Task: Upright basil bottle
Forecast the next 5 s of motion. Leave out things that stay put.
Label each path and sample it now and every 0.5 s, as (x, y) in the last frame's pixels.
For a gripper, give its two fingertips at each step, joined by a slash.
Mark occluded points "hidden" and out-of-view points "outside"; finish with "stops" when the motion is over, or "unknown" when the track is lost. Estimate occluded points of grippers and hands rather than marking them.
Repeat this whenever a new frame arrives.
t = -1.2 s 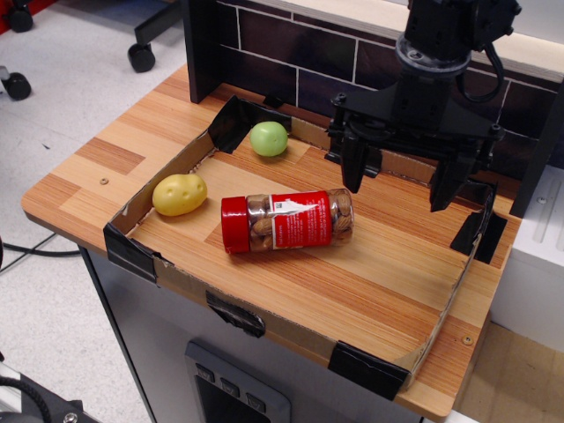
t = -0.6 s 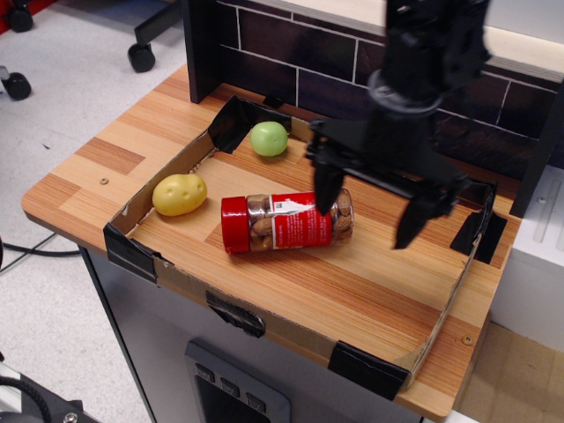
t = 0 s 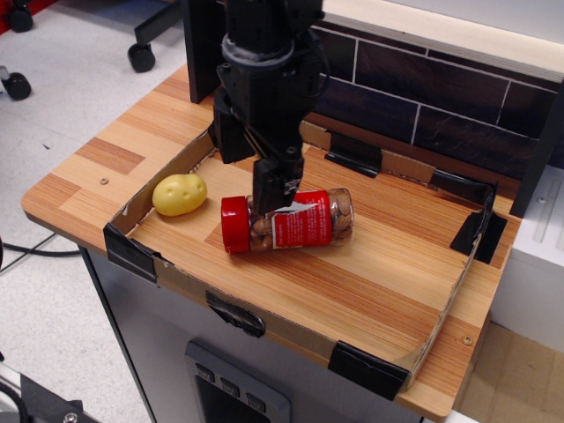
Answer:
spice bottle with red cap and label: (287, 220) (287, 220) (287, 220) (287, 218) (289, 219) (289, 213) (273, 196) (262, 175) (267, 179) (272, 207) (274, 206)
black robot gripper: (229, 162)/(266, 214) (215, 167)/(246, 220) (208, 177)/(233, 232) (209, 195)/(231, 252) (213, 210)/(233, 264) (215, 202)/(236, 255) (209, 170)/(237, 222) (211, 145)/(246, 187) (220, 143)/(263, 181) (228, 142)/(278, 189) (245, 96)/(300, 135)

